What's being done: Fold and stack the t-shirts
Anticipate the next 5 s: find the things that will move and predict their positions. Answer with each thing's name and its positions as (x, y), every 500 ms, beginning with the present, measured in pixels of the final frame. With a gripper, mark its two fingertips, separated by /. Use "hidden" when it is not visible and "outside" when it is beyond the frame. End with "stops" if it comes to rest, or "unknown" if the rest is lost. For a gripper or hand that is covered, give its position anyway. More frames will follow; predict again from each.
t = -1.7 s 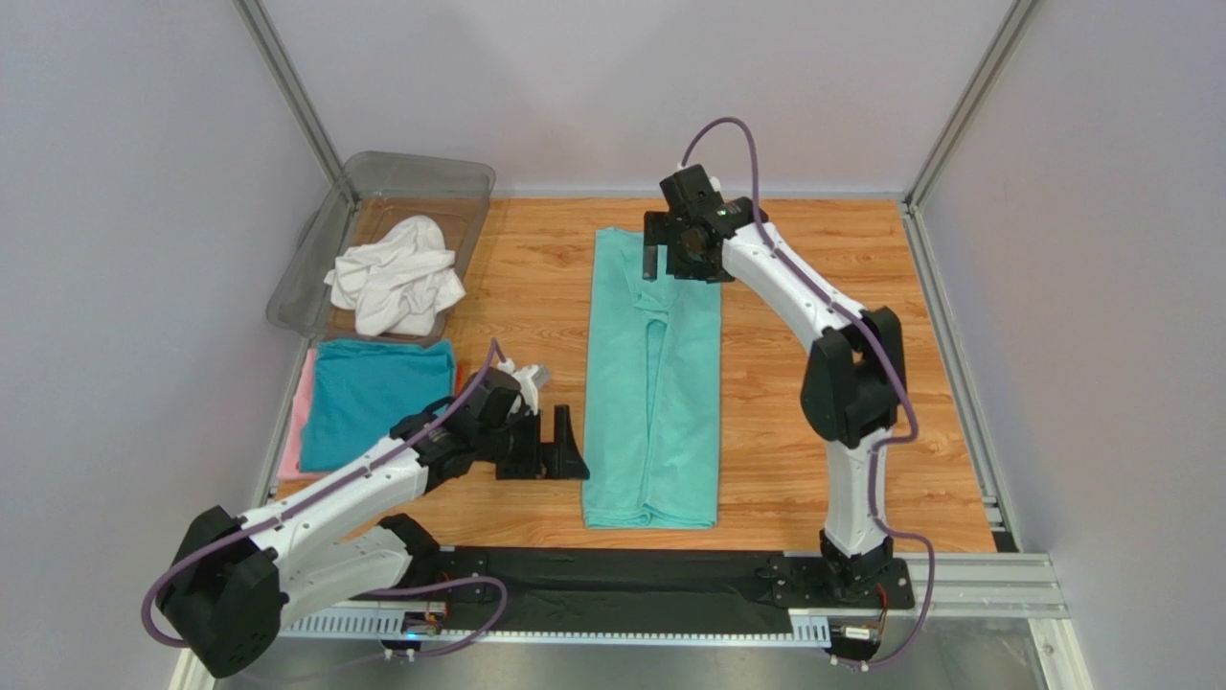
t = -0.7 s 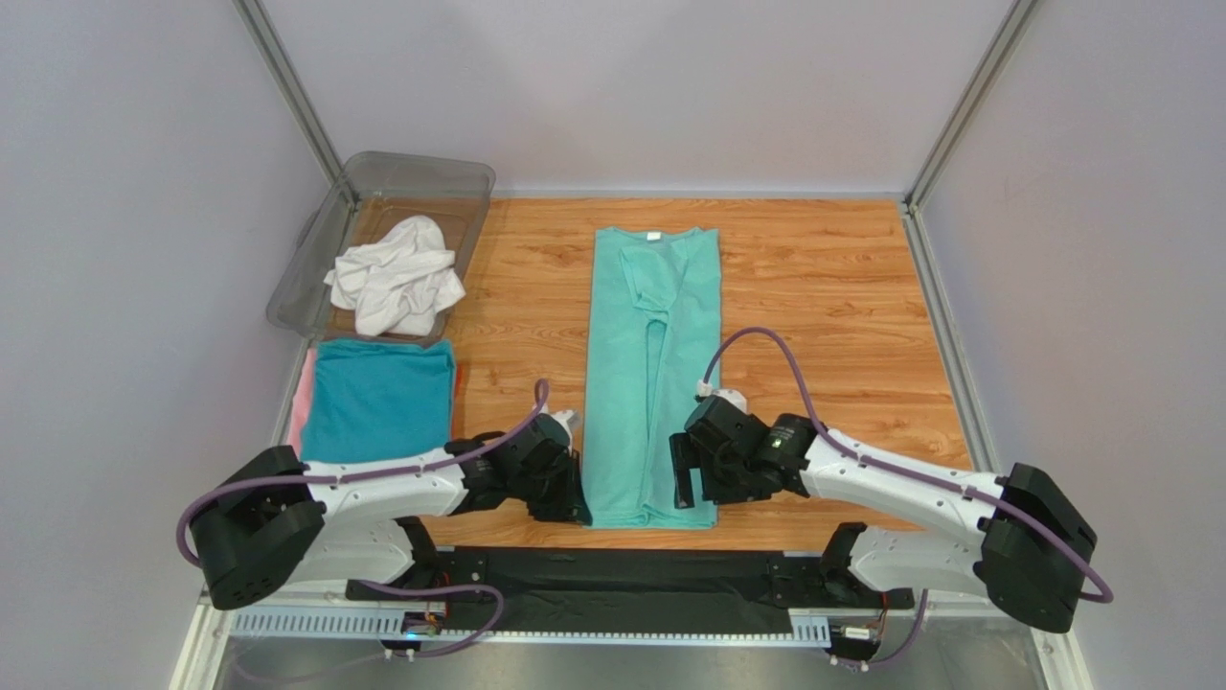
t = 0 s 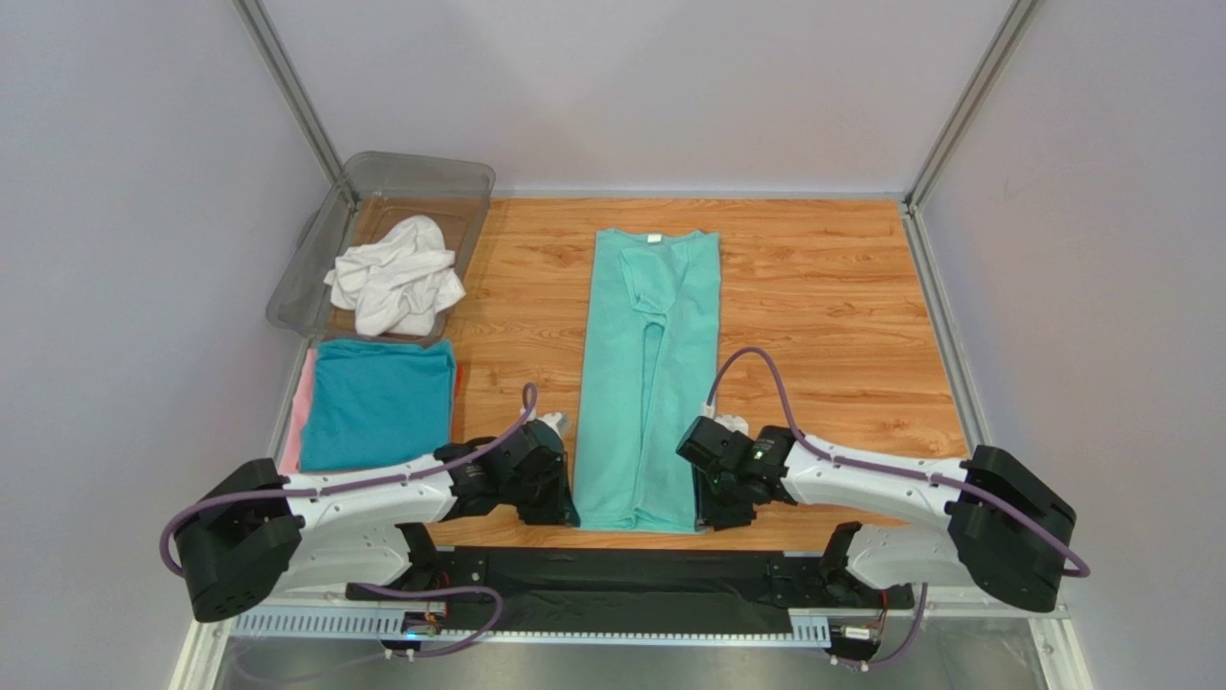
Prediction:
mint green t-shirt: (649, 381) (649, 385) (650, 382) (653, 356) (653, 333) stops
robot's left gripper: (578, 520)/(578, 520) (574, 522)/(574, 522) (581, 518)/(581, 518) (599, 440)/(599, 440) (602, 362)/(602, 362) (606, 332)/(606, 332) (606, 334)/(609, 333) (573, 325)/(616, 319) (510, 401)/(554, 394) (493, 414)/(537, 404) (505, 423)/(547, 411)
robot's right gripper: (697, 526)/(713, 526) (720, 535)/(720, 535) (709, 522)/(709, 522) (705, 443)/(705, 443) (709, 364)/(709, 364) (713, 341)/(713, 341) (713, 341)/(714, 341) (690, 320)/(739, 331) (623, 364)/(666, 361) (568, 331)/(610, 329) (579, 293)/(626, 289)

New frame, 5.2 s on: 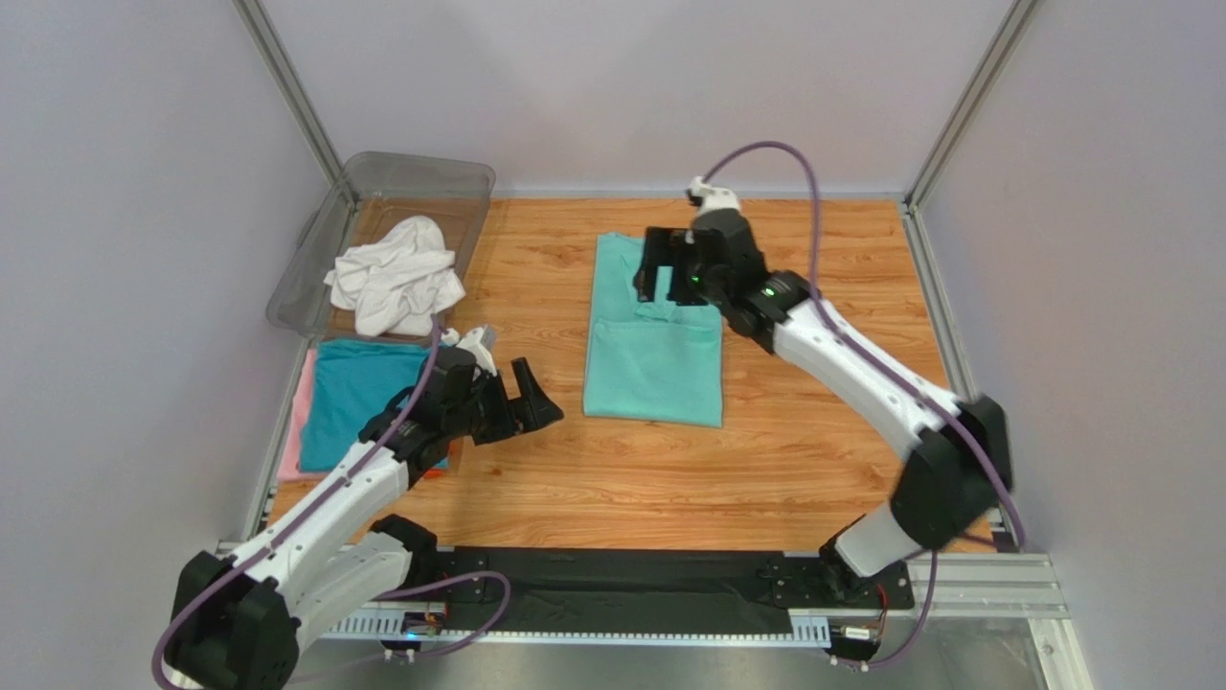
mint green t-shirt: (655, 330) (655, 330) (655, 330) (655, 330) (653, 331) (646, 346) (641, 388) (637, 414) (638, 403) (640, 390) (642, 386)
robot's left gripper: (519, 424)/(560, 412) (560, 414)/(589, 404) (586, 413)/(593, 411) (590, 414)/(590, 414) (590, 414)/(590, 414) (579, 429)/(579, 429) (559, 434)/(559, 434) (549, 424)/(549, 424) (558, 366)/(558, 366) (572, 331)/(572, 331) (587, 325)/(587, 325)
robot's right gripper: (639, 279)/(693, 280) (741, 364)/(792, 382) (740, 381)/(785, 400) (719, 412)/(745, 421) (709, 423)/(717, 426) (708, 433)/(708, 433) (711, 462)/(711, 462) (716, 452)/(716, 452) (725, 397)/(725, 397) (722, 362)/(722, 362) (717, 348)/(717, 348)

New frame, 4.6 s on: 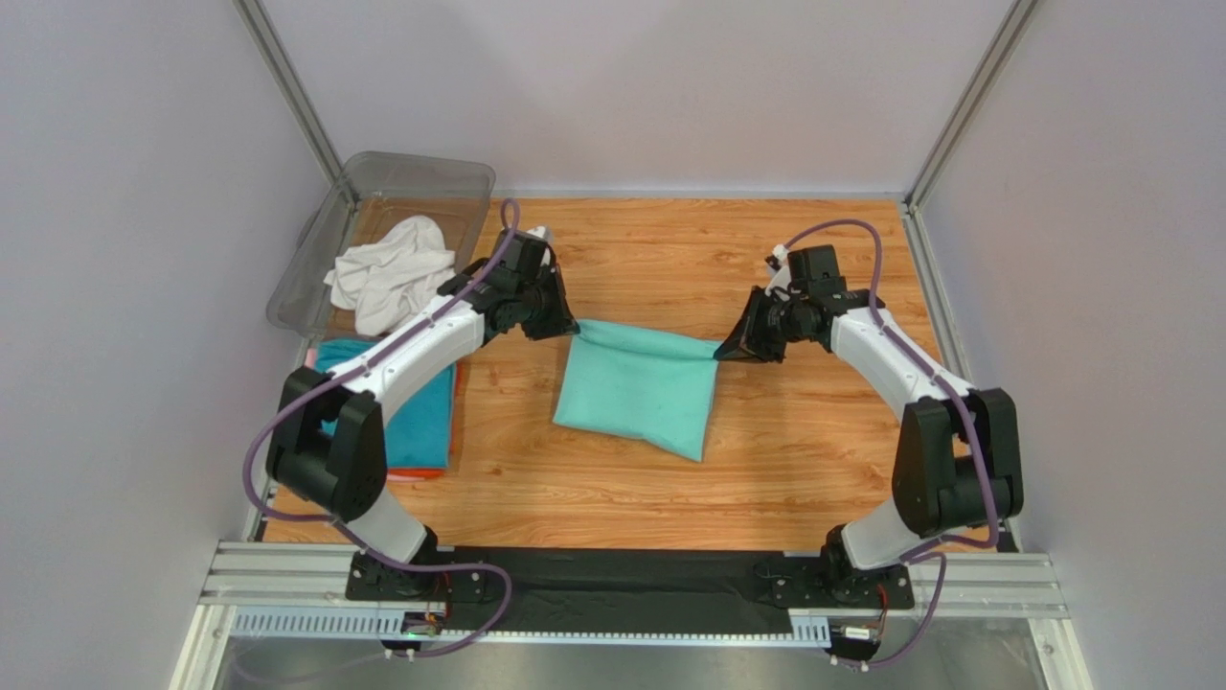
robot's left gripper: (577, 328)/(577, 328) (589, 326)/(589, 326) (568, 327)/(611, 315) (593, 338)/(636, 329) (607, 323)/(648, 314) (601, 335)/(643, 325) (598, 349)/(640, 345) (594, 418)/(635, 410) (572, 411)/(614, 407) (539, 381)/(586, 374) (566, 379)/(595, 374)
robot's right gripper: (718, 354)/(718, 354) (717, 349)/(717, 349) (700, 321)/(741, 343) (675, 337)/(713, 355) (666, 323)/(704, 341) (673, 330)/(713, 346) (648, 379)/(686, 382) (654, 421)/(694, 429) (673, 408)/(714, 414) (747, 361)/(800, 369) (748, 377)/(803, 383)

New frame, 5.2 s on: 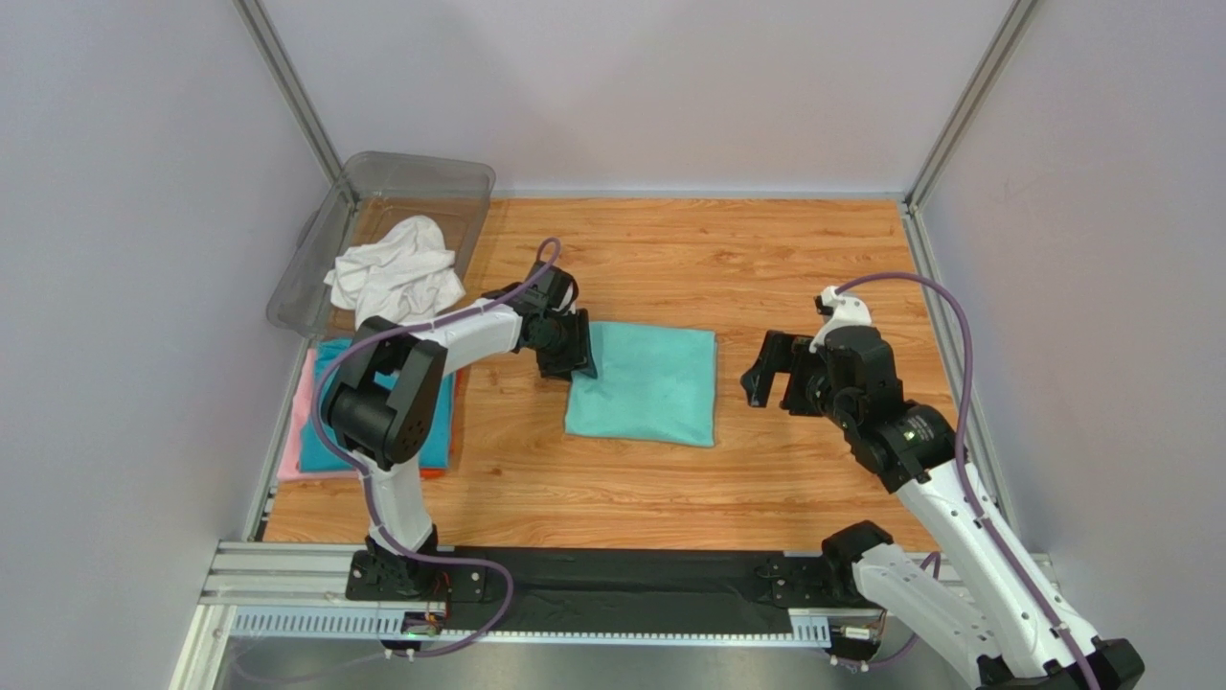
mint green t-shirt: (642, 385) (649, 385) (556, 413) (462, 420) (427, 392) (411, 384) (403, 392) (400, 397) (392, 395) (384, 397) (374, 399)
robot's left gripper: (576, 379)/(597, 375) (595, 377)/(595, 377) (509, 392)/(509, 392) (420, 395)/(420, 395) (400, 362)/(400, 362) (382, 349)/(382, 349) (344, 373)/(344, 373) (313, 393)/(313, 393) (293, 393)/(315, 389) (298, 370)/(356, 344) (445, 346)/(498, 334)
robot's right gripper: (745, 378)/(800, 382) (748, 373)/(802, 378) (743, 374)/(796, 377) (743, 369)/(794, 372) (746, 371)/(797, 374) (749, 368)/(799, 373) (752, 367)/(802, 373) (757, 364)/(806, 373) (764, 363)/(813, 374) stops

